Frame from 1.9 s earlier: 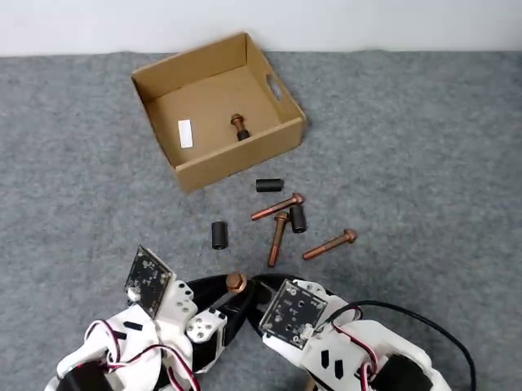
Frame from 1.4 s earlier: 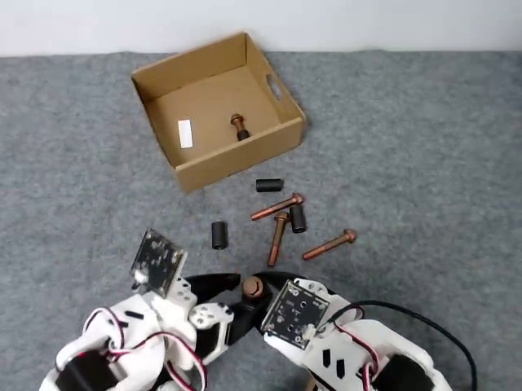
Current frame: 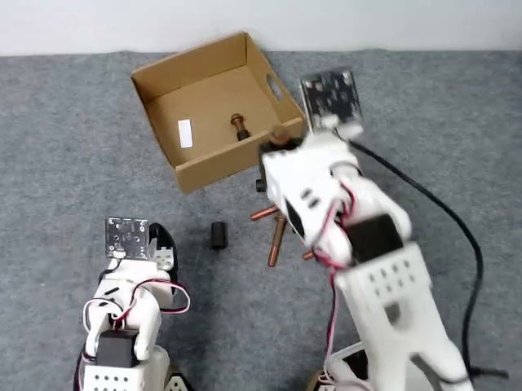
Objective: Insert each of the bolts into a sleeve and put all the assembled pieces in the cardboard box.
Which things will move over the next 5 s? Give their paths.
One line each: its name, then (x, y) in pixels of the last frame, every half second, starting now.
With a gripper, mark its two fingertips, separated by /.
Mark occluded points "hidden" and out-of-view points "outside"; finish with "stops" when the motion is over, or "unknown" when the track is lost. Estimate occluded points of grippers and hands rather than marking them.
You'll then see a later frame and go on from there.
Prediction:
copper bolt: (279, 147) (250, 107) (236, 116) (235, 132) hidden hidden hidden hidden hidden hidden hidden
black sleeve: (279, 149) (258, 109) hidden hidden hidden hidden hidden hidden hidden hidden hidden
black sleeve: hidden (298, 218) hidden hidden (298, 218) (298, 218) (298, 218) (299, 218) (299, 204) hidden (354, 268)
left gripper: (153, 226)/(160, 227) (153, 234)/(160, 235) (153, 234)/(160, 235) (153, 234)/(160, 236) (153, 235)/(160, 237) (153, 235)/(160, 237) (153, 235)/(160, 237) (153, 235)/(160, 237) (153, 235)/(160, 237) (175, 245)/(181, 247) (176, 228)/(184, 229)
right gripper: (268, 149)/(288, 145) (239, 108)/(259, 103) (229, 120)/(247, 115) (234, 137)/(255, 131) (249, 154)/(273, 147) (265, 189)/(288, 183) (277, 214)/(301, 210) (289, 221)/(308, 220) (290, 204)/(308, 203) (333, 250)/(352, 252) (343, 267)/(363, 271)

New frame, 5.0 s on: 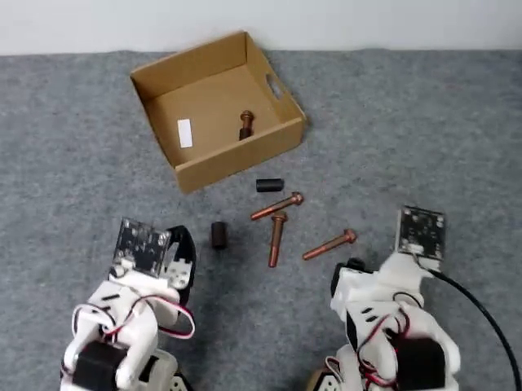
black sleeve: (354, 268) (360, 264) (360, 262) (360, 261) (360, 261) (360, 261) (351, 263) (322, 271) (286, 282) (270, 286) (270, 286)
copper bolt: (277, 239) (277, 239) (277, 239) (277, 239) (277, 235) (280, 221) (261, 207) (222, 212) (225, 231) (248, 246) (257, 260)
left gripper: (176, 228)/(184, 229) (214, 209)/(226, 209) (248, 213)/(269, 210) (267, 222)/(286, 220) (272, 223)/(288, 223) (275, 208)/(288, 209) (254, 194)/(269, 195) (212, 201)/(229, 204) (210, 216)/(227, 221) (234, 230)/(251, 235) (245, 245)/(261, 250)
right gripper: (343, 267)/(363, 271) (347, 262)/(369, 268) (348, 260)/(369, 266) (347, 260)/(369, 266) (347, 260)/(369, 266) (347, 260)/(369, 266) (339, 262)/(361, 266) (311, 273)/(332, 270) (277, 288)/(296, 277) (262, 292)/(279, 279) (261, 293)/(279, 280)

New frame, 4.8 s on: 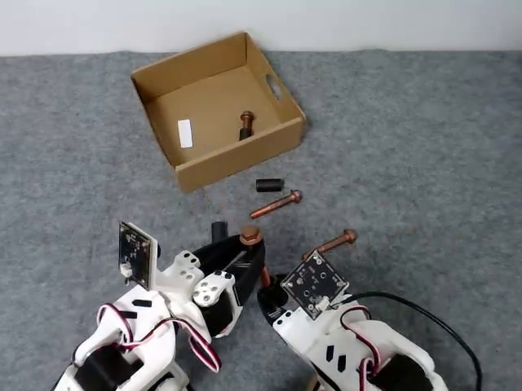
black sleeve: (270, 286) (269, 286) (269, 286) (270, 287) (291, 275) (300, 222) (303, 171) hidden hidden hidden hidden
copper bolt: (258, 257) (257, 265) (261, 275) (269, 284) (291, 273) (300, 219) (300, 164) (285, 139) (270, 115) (271, 122) (272, 125)
left gripper: (245, 240)/(262, 246) (244, 252)/(261, 257) (245, 263)/(267, 278) (244, 264)/(275, 293) (188, 236)/(201, 244) (165, 238)/(172, 240) (155, 247)/(162, 248) stops
right gripper: (262, 292)/(279, 279) (261, 293)/(278, 280) (261, 293)/(278, 280) (262, 293)/(279, 280) (283, 279)/(302, 270) (290, 224)/(310, 217) (289, 169)/(310, 162) (276, 145)/(296, 139) (263, 121)/(282, 116) (266, 124)/(288, 118) (267, 141)/(287, 132)

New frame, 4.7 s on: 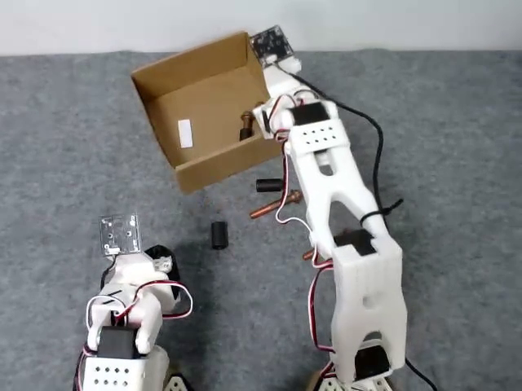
black sleeve: (269, 185) hidden hidden hidden hidden hidden hidden hidden (362, 249) stops
left gripper: (157, 247)/(164, 248) (156, 247)/(163, 248) (155, 247)/(162, 248) (154, 247)/(162, 248) (154, 247)/(162, 248) (154, 246)/(162, 248) (154, 245)/(161, 246) (160, 240)/(168, 242) (186, 232)/(195, 234) (231, 209)/(244, 216) (256, 187)/(270, 202)
right gripper: (268, 125)/(290, 119) (266, 152)/(284, 141) (265, 179)/(278, 162) (263, 194)/(273, 176) (259, 191)/(269, 177) (264, 170)/(277, 159) (307, 208)/(324, 204) (347, 246)/(366, 250) (350, 250)/(371, 255) stops

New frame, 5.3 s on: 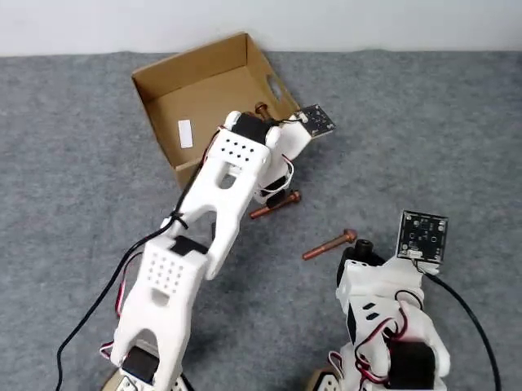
black sleeve: (363, 249) (363, 250) (362, 250) (365, 246) (352, 247) (314, 255) (296, 266) (277, 278) (263, 287) (264, 286) (270, 281)
copper bolt: (277, 204) hidden hidden hidden hidden (214, 220) (227, 229) (239, 239) (253, 249) (255, 263) (268, 275)
left gripper: (264, 187)/(279, 204) (272, 186)/(285, 200) (281, 185)/(290, 197) (295, 169)/(304, 179) (249, 189)/(260, 200) (204, 212)/(220, 216) (216, 221)/(233, 225) (228, 230)/(245, 234) (241, 239)/(259, 244) (244, 256)/(261, 260) (246, 259)/(271, 279)
right gripper: (351, 250)/(372, 256) (350, 250)/(372, 256) (350, 251)/(371, 256) (352, 247)/(374, 252) (340, 248)/(361, 252) (303, 261)/(324, 257) (286, 272)/(305, 266) (268, 284)/(287, 274) (254, 293)/(272, 281) (255, 293)/(273, 280) (261, 288)/(280, 276)

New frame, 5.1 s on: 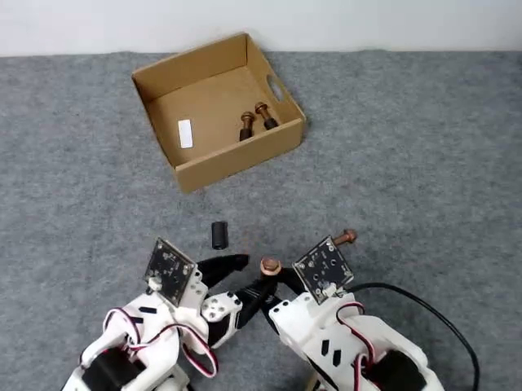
black sleeve: (272, 280) (281, 275) (290, 269) (299, 236) hidden hidden hidden hidden hidden hidden (233, 144)
copper bolt: (272, 277) (281, 272) (290, 267) (299, 234) (265, 163) (231, 99) hidden hidden hidden (232, 142) (232, 142)
left gripper: (247, 259)/(273, 283) (219, 248)/(238, 263) (191, 236)/(203, 243) (159, 236)/(167, 239) (152, 239)/(159, 241) (152, 242)/(159, 244) (152, 242)/(159, 244) (149, 242)/(156, 244) (136, 243)/(144, 244) stops
right gripper: (263, 287)/(281, 275) (270, 278)/(291, 268) (278, 270)/(300, 261) (286, 235)/(308, 231) (255, 167)/(276, 163) (223, 114)/(242, 110) (224, 144)/(244, 139) (222, 151)/(246, 145) (208, 183)/(231, 178) (206, 224)/(226, 220) (206, 237)/(227, 233)

